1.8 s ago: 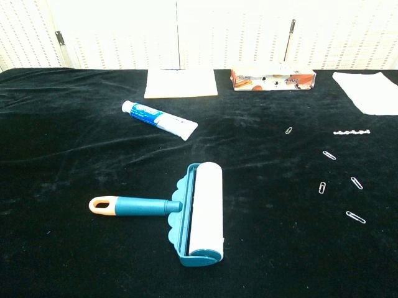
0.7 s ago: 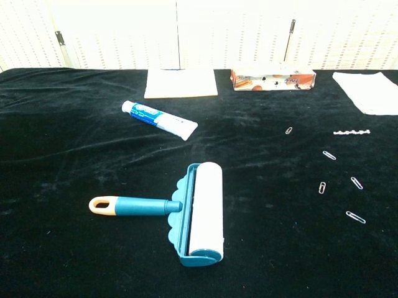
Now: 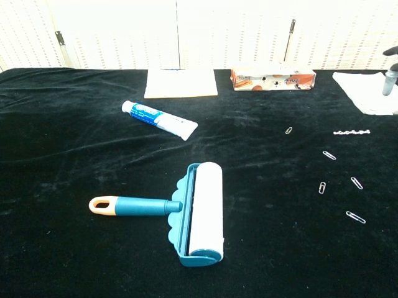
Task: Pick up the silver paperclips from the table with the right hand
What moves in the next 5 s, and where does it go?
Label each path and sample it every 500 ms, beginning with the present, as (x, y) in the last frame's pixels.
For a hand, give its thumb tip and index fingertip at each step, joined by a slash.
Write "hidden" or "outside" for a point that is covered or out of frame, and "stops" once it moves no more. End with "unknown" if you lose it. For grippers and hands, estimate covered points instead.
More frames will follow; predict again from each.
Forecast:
silver magnetic bead stick: (351, 132) (351, 132) (351, 132) (351, 132) (351, 132) (351, 132) (351, 132) (351, 132) (352, 131) (355, 126) (358, 112)
white five-fingered robot hand: (393, 112)/(386, 94) (358, 114)/(352, 109) (353, 126)/(345, 121) (349, 132)/(339, 126) (347, 133)/(338, 128) (346, 133)/(339, 129) (344, 134)/(338, 129) (340, 136)/(336, 132) (340, 136)/(337, 133) (343, 130)/(340, 127) (345, 115)/(342, 111)

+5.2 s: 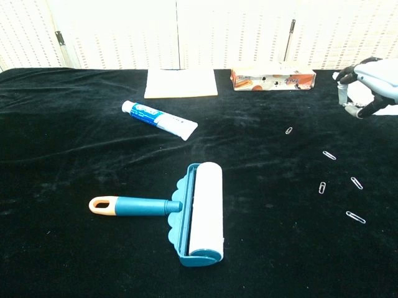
silver magnetic bead stick: (359, 105) (322, 108) (288, 124) (290, 124) (315, 133) (327, 147) (326, 154) (334, 154) (330, 170) (322, 184) (329, 173)
silver paperclip: (289, 130) (289, 130) hidden hidden (331, 146) (334, 155) hidden (345, 160) (337, 179) hidden (337, 180)
silver paperclip: (329, 155) (329, 155) (329, 155) (329, 155) (329, 155) (329, 155) hidden (338, 155) (328, 173) hidden (327, 174)
white five-fingered robot hand: (346, 107)/(343, 104) (310, 112)/(308, 109) (276, 126)/(273, 123) (280, 125)/(277, 123) (310, 133)/(306, 130) (324, 145)/(320, 142) (323, 153)/(318, 150) (331, 153)/(326, 150) (331, 168)/(323, 165) (323, 185)/(315, 181) (330, 172)/(322, 168)

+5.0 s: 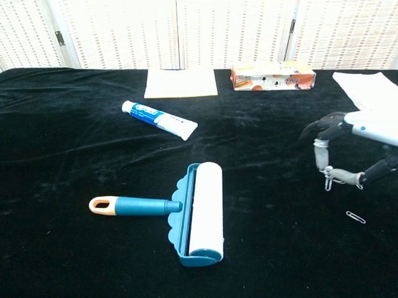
silver magnetic bead stick: (329, 173) (361, 169) (359, 179) (359, 176) (361, 157) (362, 130) (357, 121) (343, 133) (325, 142) stops
silver paperclip: (337, 180) (370, 177) (369, 188) hidden (370, 166) (370, 137) (363, 128) (348, 144) (335, 143) stops
silver paperclip: (327, 174) (358, 169) (357, 181) (358, 178) (359, 159) (361, 132) (356, 124) (343, 139) stops
silver paperclip: (328, 184) (359, 180) (361, 191) (360, 182) (360, 162) (361, 146) hidden (342, 141) (339, 138) stops
silver paperclip: (356, 183) (356, 183) (357, 183) (359, 180) (362, 161) (363, 145) hidden (345, 141) stops
white five-fingered robot hand: (330, 172)/(322, 168) (363, 168)/(355, 164) (361, 179)/(353, 174) (361, 176)/(353, 172) (364, 157)/(355, 152) (362, 129)/(356, 126) (358, 118)/(353, 114) (354, 124)/(345, 115) (364, 124)/(329, 83) outside outside

